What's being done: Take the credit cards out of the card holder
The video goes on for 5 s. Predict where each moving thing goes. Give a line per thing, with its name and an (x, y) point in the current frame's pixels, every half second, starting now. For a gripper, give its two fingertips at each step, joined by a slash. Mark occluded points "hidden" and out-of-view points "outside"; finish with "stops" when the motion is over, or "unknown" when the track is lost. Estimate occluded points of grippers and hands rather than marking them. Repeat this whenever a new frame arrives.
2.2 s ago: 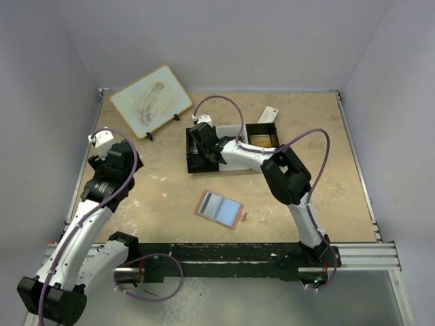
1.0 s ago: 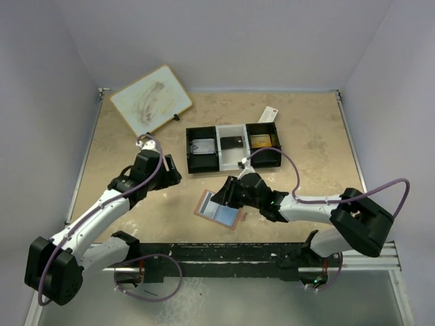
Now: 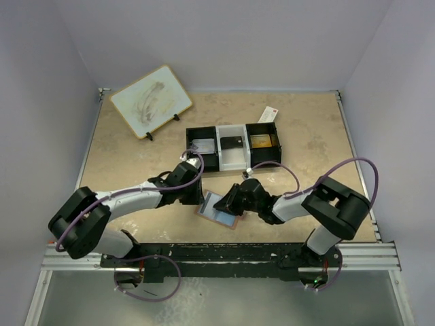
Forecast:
silver card with black stripe: (211, 204) (212, 205) (214, 206) (216, 206) (217, 206) (217, 206) (217, 206) (217, 206) (218, 207) (220, 208) (222, 209)
robot's left gripper: (200, 202)/(205, 202) (202, 203)/(203, 203) (203, 203)/(204, 203) (203, 202)/(204, 202) (201, 203)/(202, 203) (201, 203)/(202, 203) (200, 203)/(201, 203) (211, 200)/(214, 201) (210, 203)/(212, 203) stops
robot's right gripper: (215, 206)/(217, 207) (215, 206)/(216, 207) (220, 208)/(220, 208) (225, 208)/(225, 208) (224, 208)/(224, 208) (225, 209)/(226, 209) (223, 207)/(224, 208) (222, 207)/(223, 208) (221, 207)/(221, 207) (224, 208)/(224, 208) (229, 211)/(229, 211)

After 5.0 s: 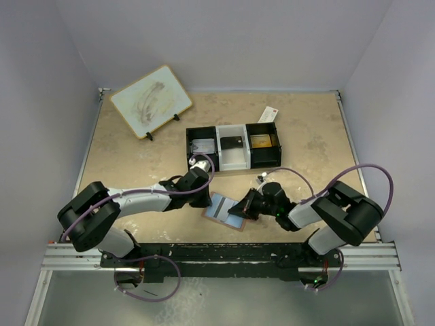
silver card with black stripe: (222, 209) (225, 209) (225, 209) (225, 208) (232, 207) (233, 208) (230, 206) (231, 205) (233, 203) (234, 201) (230, 185)
robot's left gripper: (210, 203)/(211, 203) (218, 191)/(221, 191) (213, 206)/(215, 206) (214, 205)/(215, 205) (210, 203)/(211, 203) (215, 197)/(218, 198) (223, 205)/(224, 205) (223, 206)/(224, 206) (223, 205)/(224, 205) (220, 205)/(222, 205) (184, 173)/(202, 173)
robot's right gripper: (229, 211)/(229, 211) (230, 209)/(230, 209) (232, 211)/(232, 211) (230, 206)/(231, 207) (234, 201)/(234, 201) (240, 207)/(240, 207) (234, 203)/(234, 203) (232, 204)/(233, 205) (230, 203)/(232, 205) (232, 205)/(232, 205) (240, 190)/(240, 190)

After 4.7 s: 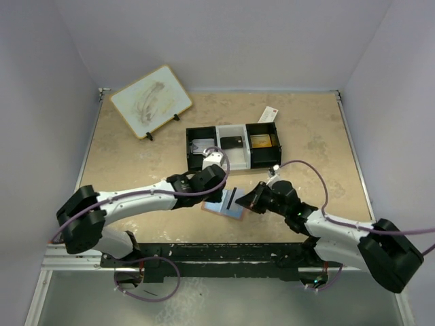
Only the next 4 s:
silver card with black stripe: (235, 200) (226, 172) (213, 152) (202, 147) hidden hidden hidden hidden (204, 147)
robot's left gripper: (215, 192)/(221, 194) (152, 165)/(173, 161) (120, 167)/(141, 160) (113, 167)/(134, 158) (111, 167)/(132, 157) stops
robot's right gripper: (236, 201)/(236, 201) (235, 170)/(235, 170) (215, 149)/(215, 149) (205, 142)/(205, 142) (206, 142)/(206, 142) (205, 144)/(205, 144) (204, 142)/(204, 142) (205, 147)/(206, 143) (205, 137)/(207, 130)

